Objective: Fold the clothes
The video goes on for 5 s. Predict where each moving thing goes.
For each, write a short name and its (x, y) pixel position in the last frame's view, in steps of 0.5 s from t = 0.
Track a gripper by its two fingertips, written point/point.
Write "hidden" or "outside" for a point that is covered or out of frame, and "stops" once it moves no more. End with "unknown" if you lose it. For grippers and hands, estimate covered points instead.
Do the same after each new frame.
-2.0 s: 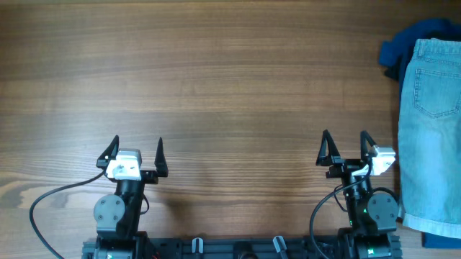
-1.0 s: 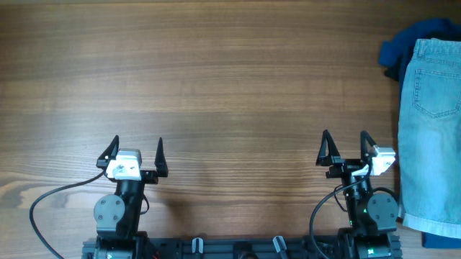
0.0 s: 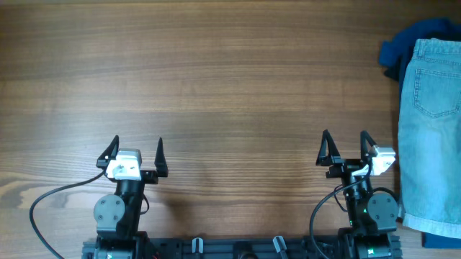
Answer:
robot's right gripper: (327, 132)/(361, 132) (327, 132)/(361, 132) (327, 132)/(361, 132) (320, 135)/(354, 132) (344, 139)/(385, 132) (361, 107)/(410, 103) (375, 27)/(429, 32) (411, 28)/(454, 38) (402, 43)/(433, 54) (418, 35)/(442, 45) (410, 41)/(434, 52)

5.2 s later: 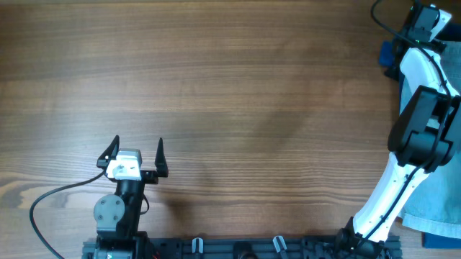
light blue denim shorts: (434, 137) (434, 137) (434, 137) (434, 137) (434, 137) (434, 137) (434, 137) (434, 137) (434, 137) (436, 134) (414, 129)
robot's right gripper: (413, 37)/(437, 48) (410, 43)/(433, 54) (422, 46)/(439, 54) (425, 46)/(451, 61) (452, 33)/outside (441, 32)/outside (413, 34)/(442, 51) (416, 43)/(436, 55) (425, 47)/(436, 54) (435, 47)/(436, 47) (421, 20)/(421, 20)

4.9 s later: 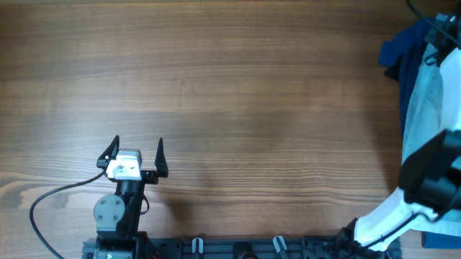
light blue denim shorts: (438, 131) (316, 123) (269, 116) (252, 114) (248, 115) (248, 115) (248, 115) (248, 115) (248, 115) (248, 115) (239, 117)
robot's left gripper: (120, 136)/(160, 139) (120, 136)/(160, 139) (120, 136)/(160, 139) (120, 136)/(160, 139) (120, 136)/(160, 139) (120, 136)/(160, 139) (144, 135)/(180, 148) (142, 108)/(178, 114) (162, 95)/(183, 95) (161, 113)/(170, 112) (159, 121)/(167, 118)
robot's right gripper: (447, 25)/(448, 25) (257, 35)/(258, 35) (171, 92)/(172, 91) (147, 99)/(163, 88) (225, 60)/(251, 53) (316, 62)/(323, 63) (319, 87)/(319, 87) (309, 92)/(309, 92) (311, 88)/(314, 88) (311, 92)/(315, 93) (308, 87)/(315, 88)

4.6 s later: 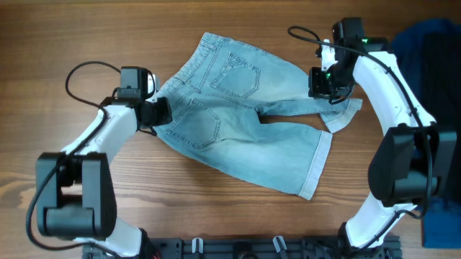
light blue denim shorts: (248, 115) (236, 118) (225, 120) (222, 122) (220, 124) stops
robot's left gripper: (161, 116)/(169, 114) (158, 122)/(166, 119) (137, 139)/(137, 139) (138, 90)/(146, 86) (147, 94)/(155, 89) (144, 96)/(154, 90) (141, 100)/(157, 91) (140, 104)/(158, 94) stops
robot's right gripper: (310, 94)/(315, 94) (308, 86)/(315, 86) (307, 85)/(316, 86) (304, 70)/(315, 71) (305, 104)/(306, 104) (299, 128)/(299, 128) (344, 90)/(358, 100) (334, 92)/(343, 104) (331, 96)/(338, 108) (317, 95)/(324, 106) (318, 90)/(318, 90)

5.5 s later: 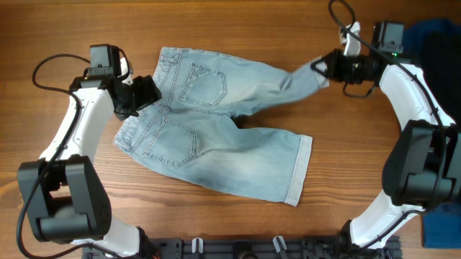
light blue denim shorts: (220, 122) (222, 123) (224, 123) (225, 124) (228, 122) (233, 120) stops
robot's left gripper: (137, 106)/(160, 94) (135, 107)/(159, 94) (134, 106)/(159, 93) (141, 98)/(151, 93) (147, 94)/(147, 94) (146, 89)/(146, 89) (145, 90)/(147, 89) (132, 99)/(160, 85) stops
robot's right gripper: (313, 68)/(313, 68) (308, 119)/(325, 126) (334, 77)/(340, 80) (317, 95)/(318, 95) (315, 72)/(317, 73) (316, 55)/(322, 56) (329, 81)/(330, 81) (309, 132)/(310, 132) (308, 144)/(308, 144) (313, 136)/(314, 136) (315, 152)/(315, 152)

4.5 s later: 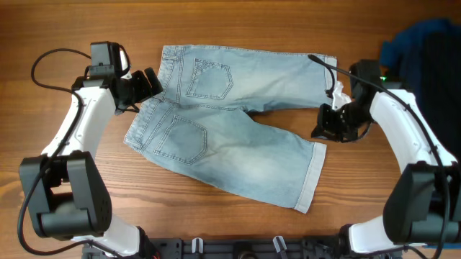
light blue denim shorts: (233, 120) (233, 120) (233, 120) (233, 120) (233, 120) (235, 120) (239, 118) (252, 110) (259, 106) stops
robot's right gripper: (313, 136)/(314, 136) (315, 152)/(315, 152) (308, 154)/(309, 154) (318, 152)/(318, 152) (307, 149)/(307, 149) (310, 147)/(310, 147) (326, 133)/(326, 133) (341, 107)/(341, 107) (351, 76)/(351, 76) (348, 54)/(348, 55) (334, 79)/(334, 79)

